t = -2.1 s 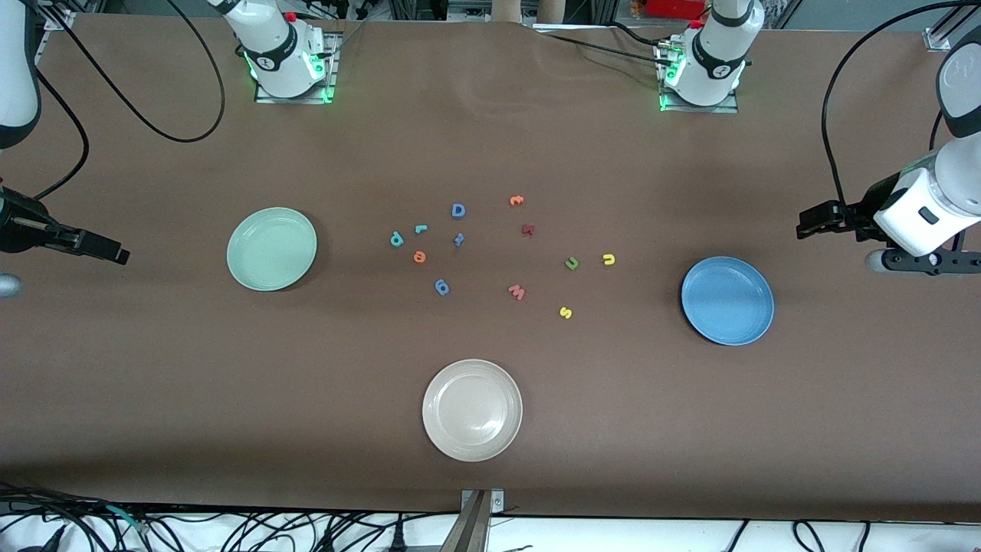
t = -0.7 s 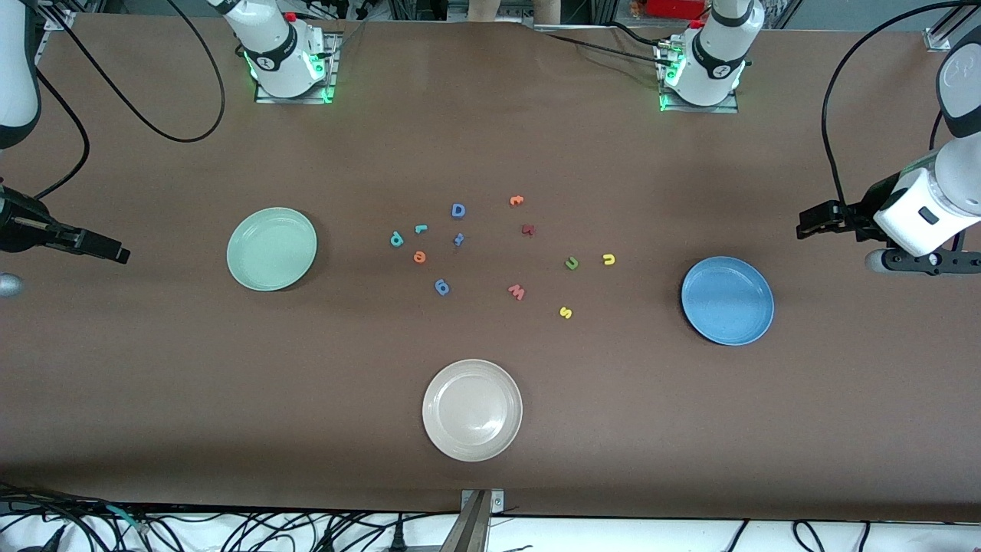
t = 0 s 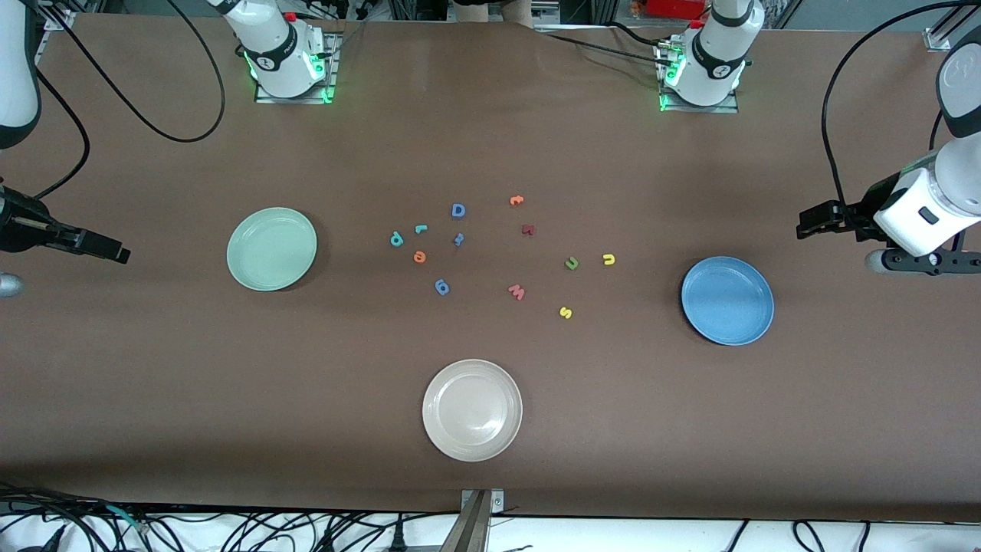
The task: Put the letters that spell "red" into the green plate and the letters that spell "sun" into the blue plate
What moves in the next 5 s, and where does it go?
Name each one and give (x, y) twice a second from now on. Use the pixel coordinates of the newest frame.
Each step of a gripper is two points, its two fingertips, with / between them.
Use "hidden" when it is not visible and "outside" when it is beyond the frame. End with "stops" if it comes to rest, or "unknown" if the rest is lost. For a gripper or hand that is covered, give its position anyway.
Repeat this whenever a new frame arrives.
robot's right gripper: (76, 247)/(126, 258) (76, 247)/(126, 258) (76, 247)/(126, 258) (76, 247)/(127, 258) (76, 247)/(127, 258) (77, 247)/(128, 257) (125, 244)/(174, 260) (213, 236)/(259, 258) (315, 232)/(358, 253) (347, 227)/(386, 247) (356, 222)/(392, 240)

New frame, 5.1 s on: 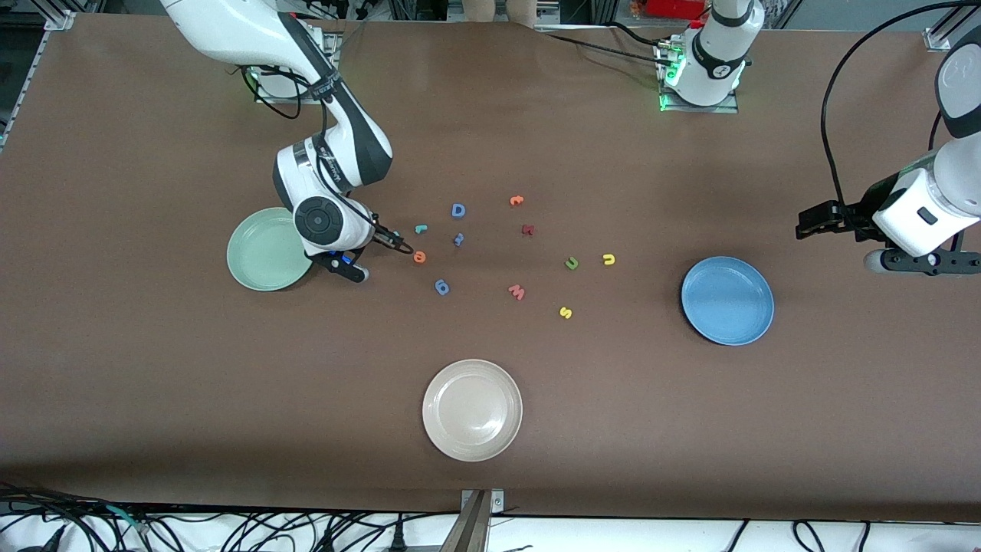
robot's left gripper: (799, 233)/(853, 236) (797, 234)/(851, 237) (795, 234)/(849, 237) (793, 234)/(847, 237) (791, 237)/(844, 240) (748, 257)/(795, 261) (654, 265)/(700, 269) (609, 265)/(651, 269) (589, 250)/(628, 252) stops
robot's right gripper: (356, 220)/(391, 238) (364, 218)/(397, 237) (380, 226)/(412, 244) (390, 230)/(408, 240) (390, 233)/(407, 242) (390, 236)/(407, 246) (392, 238)/(403, 244) (338, 232)/(350, 239) (253, 229)/(266, 235) (246, 219)/(258, 224) (251, 217)/(263, 221)

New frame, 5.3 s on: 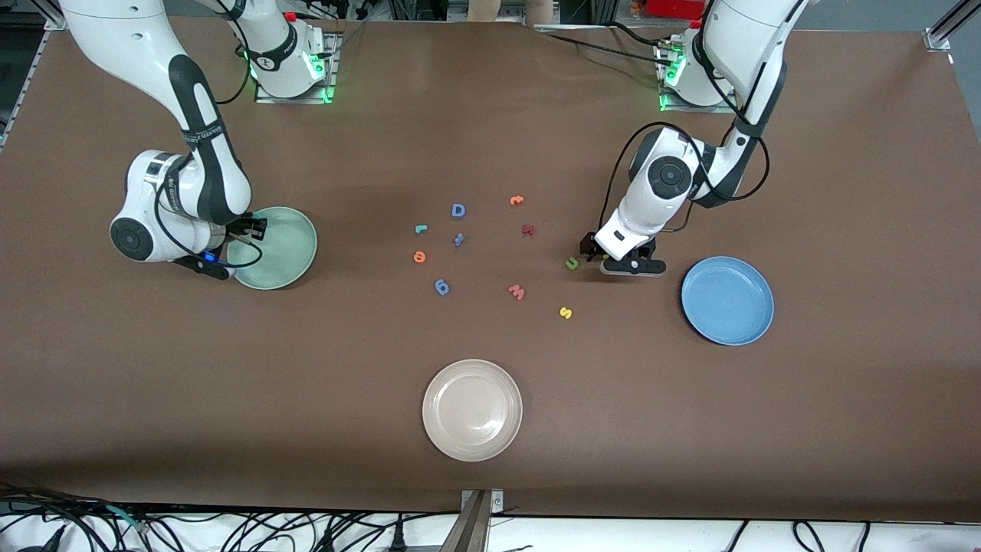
robot's left gripper: (588, 257)/(625, 260) (589, 257)/(620, 260) (596, 260)/(615, 261) (599, 261)/(611, 261) (637, 279)/(649, 278) (703, 298)/(716, 298) (712, 295)/(733, 296) (674, 299)/(717, 303) (605, 290)/(648, 296) (550, 263)/(591, 267) (547, 271)/(587, 273)
robot's right gripper: (250, 217)/(264, 222) (239, 218)/(271, 230) (235, 222)/(273, 238) (312, 223)/(348, 244) (371, 231)/(402, 256) (395, 223)/(423, 249) (397, 214)/(423, 241) (404, 213)/(428, 239) (409, 213)/(427, 234) (417, 218)/(425, 227) (416, 223)/(418, 226)

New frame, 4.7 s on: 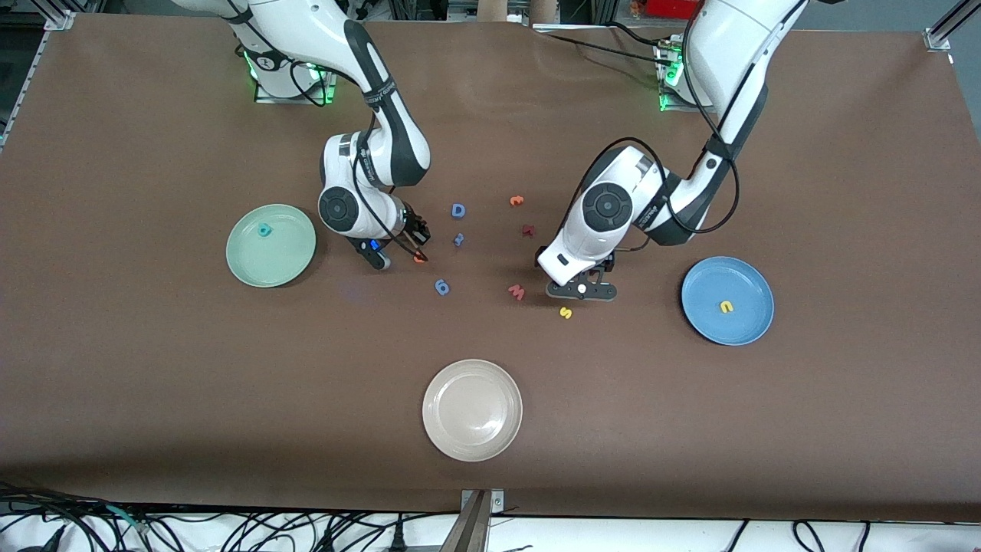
robot's left gripper: (547, 267)/(588, 270) (546, 270)/(585, 273) (548, 265)/(586, 268) (551, 261)/(588, 264) (551, 259)/(579, 260) (554, 261)/(579, 261) (558, 262)/(572, 262) (558, 262)/(572, 262) (595, 281)/(609, 280) (672, 302)/(687, 303) (717, 308)/(739, 310)
robot's right gripper: (420, 221)/(422, 224) (407, 220)/(409, 223) (319, 219)/(322, 221) (284, 221)/(287, 223) (280, 224)/(288, 228) (271, 224)/(302, 240) (313, 229)/(345, 253) (367, 240)/(397, 266) (392, 249)/(419, 273) (405, 242)/(432, 265) (414, 246)/(432, 260)

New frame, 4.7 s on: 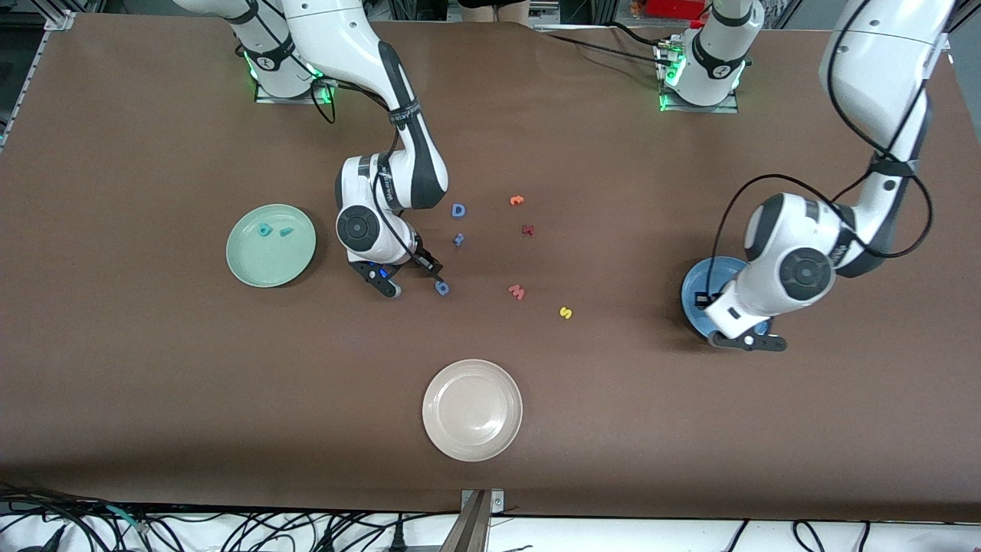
yellow letter s: (566, 313) (566, 313) (566, 313) hidden hidden hidden hidden hidden hidden hidden (714, 320)
robot's left gripper: (707, 308)/(722, 309) (698, 308)/(732, 312) (606, 303)/(648, 307) (562, 311)/(602, 313) (551, 312)/(591, 313) (552, 312)/(584, 312) (559, 314)/(572, 314) (576, 324)/(588, 324) (659, 322)/(672, 321) (714, 314)/(729, 315) (736, 314)/(780, 316)
robot's right gripper: (409, 241)/(434, 263) (417, 248)/(428, 257) (414, 251)/(423, 259) (350, 244)/(360, 252) (279, 239)/(290, 246) (259, 242)/(270, 247) (265, 244)/(276, 249) (242, 241)/(277, 257) (212, 234)/(250, 251) (173, 218)/(215, 236) (134, 221)/(174, 239)

